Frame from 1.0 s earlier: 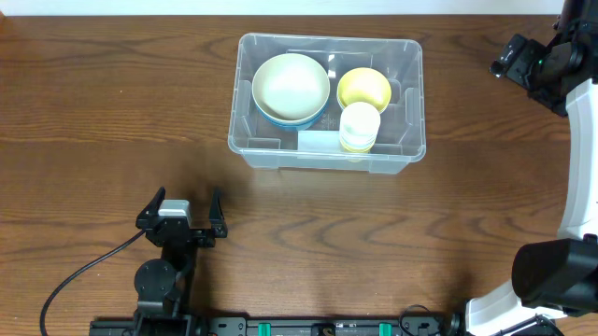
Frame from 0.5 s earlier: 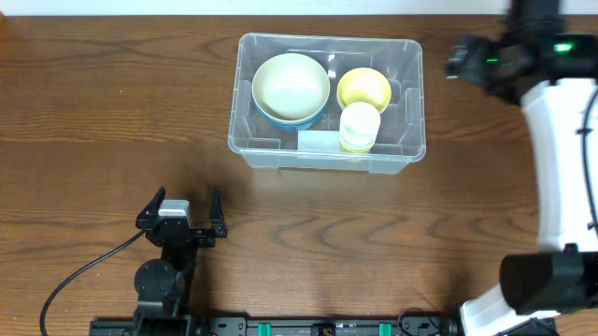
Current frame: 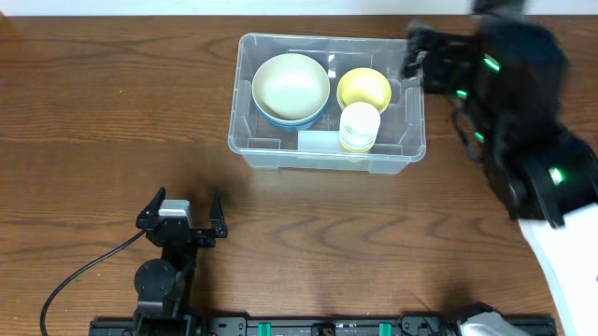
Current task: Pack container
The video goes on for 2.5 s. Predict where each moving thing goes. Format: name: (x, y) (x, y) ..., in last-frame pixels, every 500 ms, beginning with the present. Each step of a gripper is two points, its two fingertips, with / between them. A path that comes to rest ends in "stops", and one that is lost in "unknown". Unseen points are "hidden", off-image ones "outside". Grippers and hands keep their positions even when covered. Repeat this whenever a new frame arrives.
robot's right gripper: (410, 23)/(472, 31) (455, 130)/(514, 126) (439, 179)/(494, 172) (429, 190)/(479, 184) stops

